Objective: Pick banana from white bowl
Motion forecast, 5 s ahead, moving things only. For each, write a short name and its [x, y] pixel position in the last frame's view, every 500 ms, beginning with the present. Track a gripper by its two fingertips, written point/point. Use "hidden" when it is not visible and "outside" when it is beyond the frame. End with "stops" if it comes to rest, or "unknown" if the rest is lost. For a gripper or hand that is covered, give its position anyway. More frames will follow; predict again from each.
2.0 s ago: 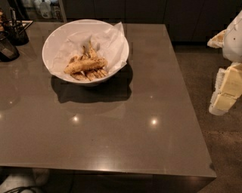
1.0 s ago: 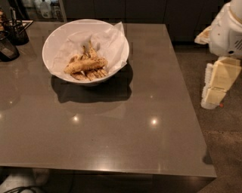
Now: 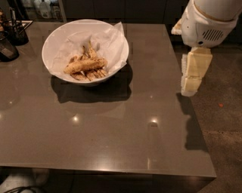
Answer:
robot gripper: [187, 94]/[172, 32] [170, 79]/[152, 22] [161, 71]/[141, 17] [147, 63]/[126, 12] [126, 52]/[102, 6] [121, 52]/[99, 8] [115, 63]/[98, 23] [111, 66]/[100, 34] [108, 66]/[97, 37] [105, 65]/[95, 41] [102, 64]/[93, 44]

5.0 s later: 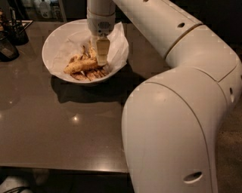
brown-spotted banana: [85, 65] [85, 65] [85, 65] [85, 65] [86, 65] [88, 65] [90, 64] [93, 62] [95, 61] [92, 59] [90, 57]
robot gripper: [102, 64]/[93, 44] [100, 67]/[93, 49] [99, 69]/[92, 52] [101, 71]/[95, 56] [102, 70]/[98, 56] [104, 67]/[100, 55] [106, 66]/[102, 54] [108, 62]/[104, 51] [109, 60]/[104, 49] [104, 58]/[99, 45] [99, 56]/[93, 43]

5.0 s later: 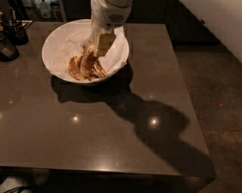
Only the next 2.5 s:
brown-spotted banana: [90, 57] [90, 55] [85, 55] [80, 56] [78, 57] [62, 62]
robot gripper: [99, 56]/[93, 43] [98, 55]/[92, 41] [92, 55]/[86, 40] [87, 57]/[81, 40] [84, 59]/[78, 41] [67, 67]/[60, 45]

